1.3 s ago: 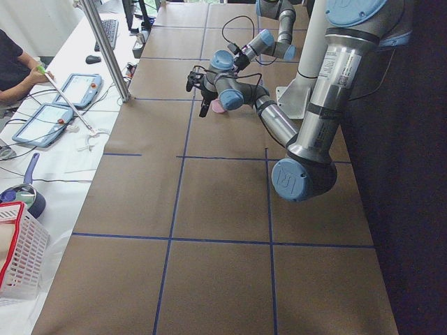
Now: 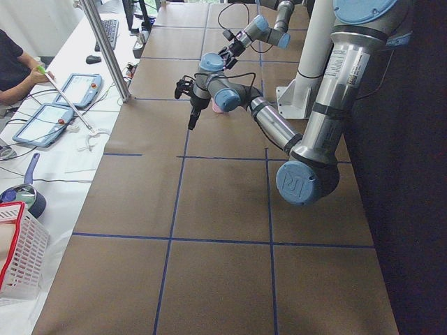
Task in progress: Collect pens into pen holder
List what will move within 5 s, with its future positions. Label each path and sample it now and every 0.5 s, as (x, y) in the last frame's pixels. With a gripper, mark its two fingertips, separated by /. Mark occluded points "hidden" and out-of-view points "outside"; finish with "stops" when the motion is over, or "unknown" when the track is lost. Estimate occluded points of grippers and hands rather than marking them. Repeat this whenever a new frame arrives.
robot's left gripper: (191, 129)/(196, 115) (178, 149)/(186, 136) (168, 182)/(176, 164) (167, 212)/(177, 190) (182, 229)/(189, 205) (183, 229)/(190, 206) (189, 232)/(196, 208) (191, 234)/(197, 211) (192, 227)/(197, 203) (191, 224)/(195, 199) (200, 233)/(204, 207)
robot's right gripper: (219, 72)/(214, 65) (208, 59)/(205, 52) (202, 34)/(201, 29) (209, 9)/(207, 4) outside outside outside outside outside stops

